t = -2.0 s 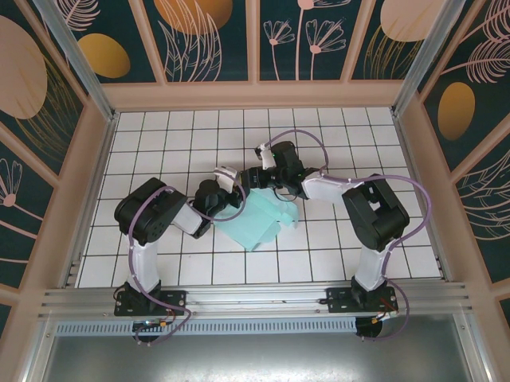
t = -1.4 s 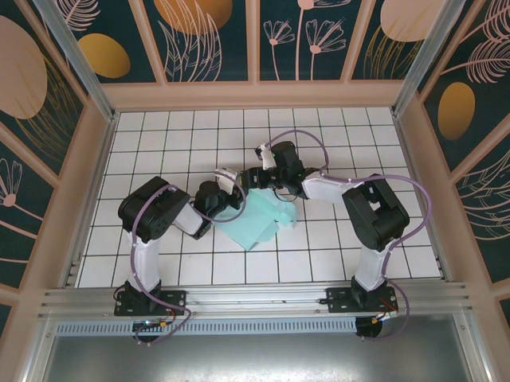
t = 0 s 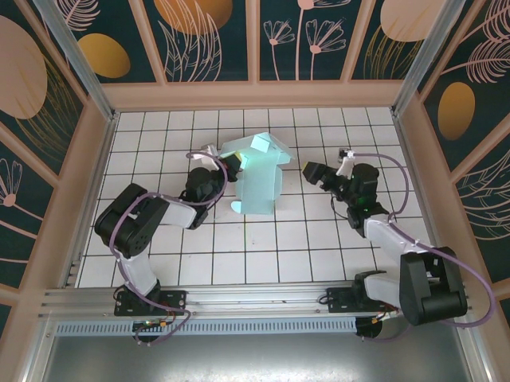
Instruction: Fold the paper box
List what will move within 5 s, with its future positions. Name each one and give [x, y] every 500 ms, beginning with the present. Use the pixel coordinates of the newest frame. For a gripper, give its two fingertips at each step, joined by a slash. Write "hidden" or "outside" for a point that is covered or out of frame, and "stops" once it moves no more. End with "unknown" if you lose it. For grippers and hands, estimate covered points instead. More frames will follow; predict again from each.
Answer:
robot's left gripper: [237, 154]/[237, 154] [244, 149]/[244, 149] [243, 150]/[244, 149] [237, 153]/[238, 153] [235, 155]/[236, 155] [232, 154]/[233, 154] [226, 153]/[226, 153] [222, 154]/[223, 154] [225, 153]/[225, 153] [238, 150]/[238, 150] [240, 152]/[241, 152]
robot's right gripper: [305, 164]/[318, 168] [290, 162]/[297, 163] [282, 156]/[286, 157] [282, 159]/[282, 159] [280, 159]/[281, 160] [288, 151]/[302, 154] [269, 129]/[282, 130] [254, 136]/[262, 137] [269, 133]/[283, 133] [284, 148]/[292, 145] [266, 162]/[271, 157]

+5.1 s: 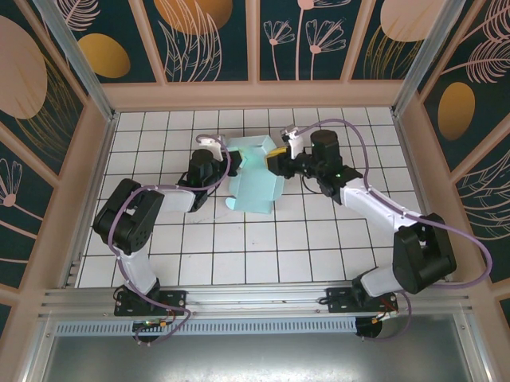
light teal paper box: [255, 172] [254, 169] [255, 169] [256, 169] [257, 169] [257, 170] [254, 171] [254, 172] [252, 177] [233, 201] [224, 212]
robot's left gripper: [239, 152]/[239, 152] [234, 154]/[235, 154] [232, 157]/[233, 157] [233, 157]/[233, 157] [232, 158]/[233, 158] [234, 157]/[235, 157] [233, 158]/[233, 158] [236, 154]/[237, 154] [236, 154]/[236, 155] [225, 175]/[226, 176] [214, 191]/[224, 199]
robot's right gripper: [265, 159]/[271, 155] [267, 149]/[270, 148] [264, 149]/[270, 146] [269, 142]/[272, 141] [271, 141]/[273, 141] [273, 139]/[277, 137] [263, 143]/[280, 136] [264, 141]/[286, 133] [275, 144]/[296, 139] [282, 141]/[302, 137] [282, 145]/[302, 140]

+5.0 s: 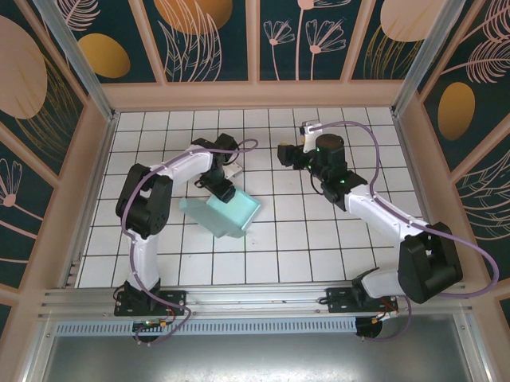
light teal paper box: [223, 213] [233, 205] [234, 204] [236, 201] [246, 194] [264, 183] [270, 175] [275, 167] [276, 163] [278, 159] [279, 158]
robot's left gripper: [214, 190]/[225, 199] [217, 173]/[236, 185] [178, 137]/[208, 137] [144, 162]/[173, 153] [159, 160]/[187, 154] [167, 154]/[195, 150] [167, 158]/[195, 155] [169, 158]/[196, 156] [173, 162]/[200, 160] [174, 163]/[201, 161] [212, 148]/[234, 152]
robot's right gripper: [282, 145]/[302, 140] [280, 149]/[299, 143] [259, 170]/[278, 163] [239, 187]/[257, 179] [274, 181]/[293, 178] [284, 178]/[302, 170] [284, 173]/[293, 165] [297, 176]/[298, 175] [296, 175]/[299, 175] [298, 168]/[307, 169] [308, 157]/[322, 161]

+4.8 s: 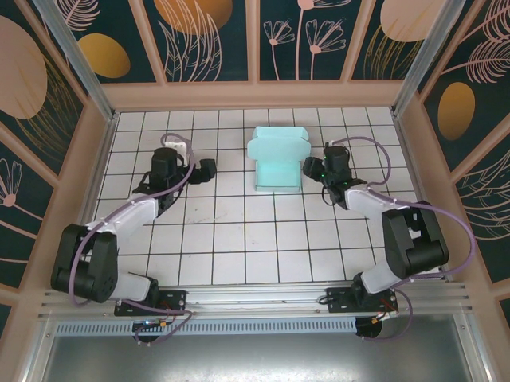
light teal paper box: [279, 158] [279, 158] [279, 158] [280, 158] [280, 161] [274, 174] [274, 177] [274, 181] [274, 184] [274, 182] [274, 179]
robot's left gripper: [187, 164]/[212, 162] [233, 137]/[250, 143] [245, 135]/[255, 142] [252, 144]/[253, 145] [253, 148]/[253, 148] [244, 169]/[244, 169] [245, 172]/[245, 172] stops
robot's right gripper: [309, 162]/[322, 166] [308, 156]/[321, 158] [307, 161]/[320, 163] [307, 162]/[320, 163] [307, 161]/[320, 162] [302, 160]/[315, 157] [290, 162]/[301, 155] [298, 162]/[309, 152] [296, 166]/[302, 156] [296, 165]/[296, 164] [293, 166]/[296, 162]

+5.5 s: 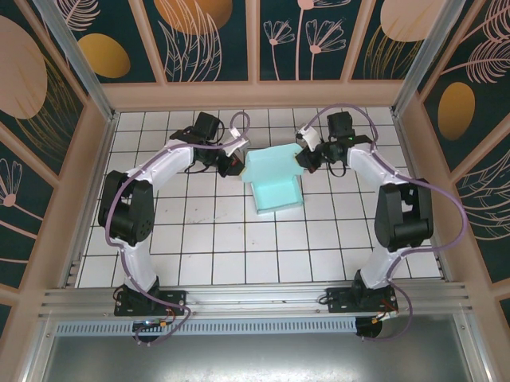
light teal paper box: [274, 177] [271, 165] [273, 162] [280, 156] [284, 157] [287, 159] [285, 158] [282, 159] [278, 163] [273, 168] [271, 171]
robot's left gripper: [244, 169]/[244, 169] [246, 151]/[246, 151] [248, 150]/[248, 150] [250, 152]/[250, 152] [256, 152]/[256, 152] [259, 152]/[259, 152] [259, 153]/[259, 153] [257, 145]/[257, 145] [255, 149]/[255, 149] [254, 158]/[254, 158] [253, 159]/[253, 159]
robot's right gripper: [295, 159]/[295, 158] [293, 157]/[293, 157] [291, 152]/[297, 152] [304, 150]/[319, 145] [306, 151]/[319, 144] [311, 146]/[317, 142] [310, 147]/[311, 146] [305, 145]/[305, 145] [301, 154]/[301, 154] [299, 164]/[299, 164] [296, 171]/[296, 171]

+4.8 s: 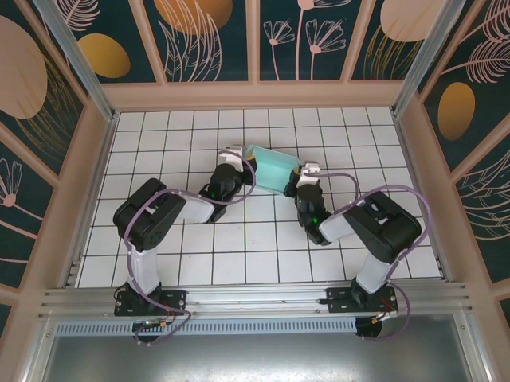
light teal paper box: [272, 169] [271, 174] [273, 174] [275, 173] [277, 173] [279, 177] [278, 178] [279, 178] [277, 178] stops
robot's right gripper: [297, 168]/[297, 168] [295, 172]/[295, 172] [283, 165]/[302, 163] [313, 154]/[331, 157] [312, 156]/[318, 165] [302, 162]/[306, 172] [299, 165]/[302, 174] [301, 166]/[305, 176] [297, 166]/[301, 175] [297, 167]/[301, 178] [294, 167]/[296, 175]

